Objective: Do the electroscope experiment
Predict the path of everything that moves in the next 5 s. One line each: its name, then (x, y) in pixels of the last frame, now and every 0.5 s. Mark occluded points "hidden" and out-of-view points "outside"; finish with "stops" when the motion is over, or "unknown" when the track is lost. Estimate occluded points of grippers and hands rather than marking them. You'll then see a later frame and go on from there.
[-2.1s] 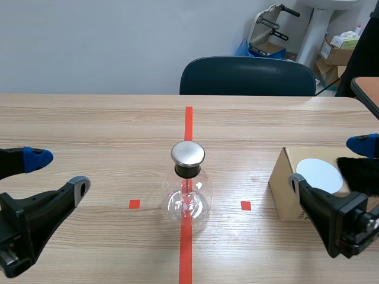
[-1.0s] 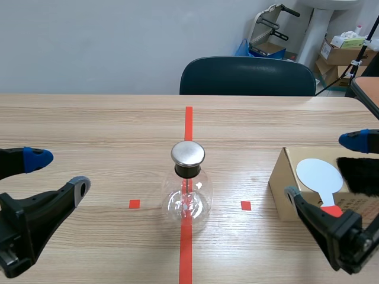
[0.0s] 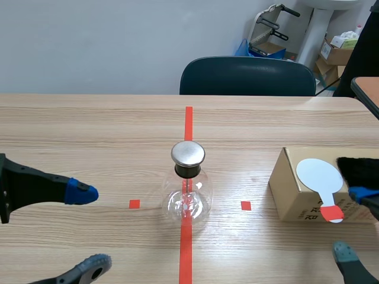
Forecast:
robot's left gripper: (98, 228) (103, 246) (104, 241) stops
robot's right gripper: (346, 219) (326, 186) (330, 195) stops

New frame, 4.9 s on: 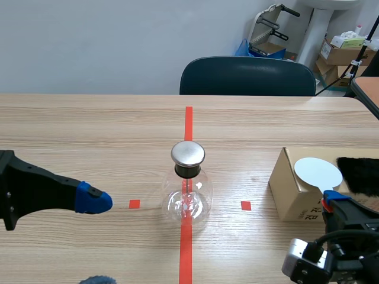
white plastic paddle with red tape: (320, 179) (320, 179) (321, 179) (312, 118) (275, 127) (270, 130) stops
robot's left gripper: (105, 242) (105, 240) (113, 202) (137, 198) (144, 194) (151, 201) (155, 198) (156, 198) (156, 197) (156, 197) (156, 204)
robot's right gripper: (327, 195) (327, 195) (328, 194) (315, 134) (276, 143) (270, 146) stops

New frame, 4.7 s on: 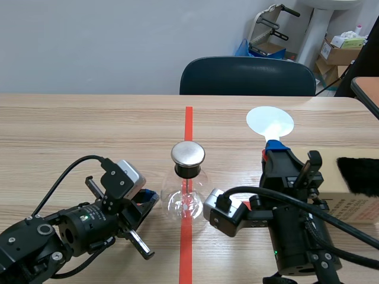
white plastic paddle with red tape: (271, 129) (271, 129) (270, 129) (270, 129) (270, 129) (251, 130) (202, 143) (190, 147) (226, 135) (275, 129) (249, 136)
robot's right gripper: (270, 145) (270, 145) (269, 145) (269, 145) (269, 145) (253, 146) (208, 159) (203, 162) (229, 151) (281, 144) (247, 147)

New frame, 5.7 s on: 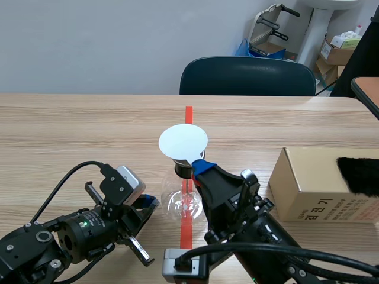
white plastic paddle with red tape: (187, 149) (211, 139) (255, 131) (266, 129) (265, 129) (265, 129) (258, 127) (328, 148) (375, 154) (377, 176) (376, 186)
robot's left gripper: (156, 203) (156, 203) (156, 203) (156, 203) (156, 203) (156, 203) (157, 200) (163, 195) (160, 198) (146, 233) (159, 238)
robot's right gripper: (200, 164) (207, 160) (263, 145) (266, 145) (266, 145) (266, 145) (262, 143) (353, 162) outside outside outside

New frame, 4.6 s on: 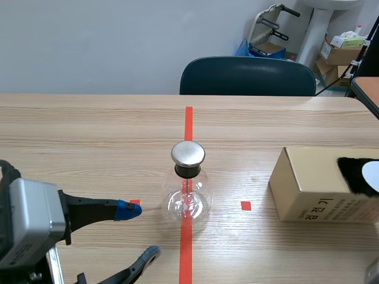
white plastic paddle with red tape: (378, 180) (376, 187) (378, 185) (371, 189) hidden hidden hidden (355, 203) (372, 200) (366, 201) (366, 199)
robot's left gripper: (147, 232) (162, 231) (161, 224) stops

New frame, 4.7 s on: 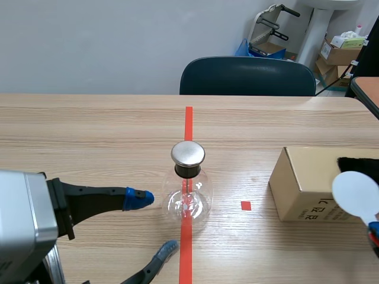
white plastic paddle with red tape: (361, 202) (370, 197) (378, 193) hidden (367, 201) (371, 199) (374, 197) (376, 194) (378, 191) (378, 170) (378, 149)
robot's right gripper: (375, 226) (372, 227) (373, 227) (378, 225) outside outside outside outside outside outside outside

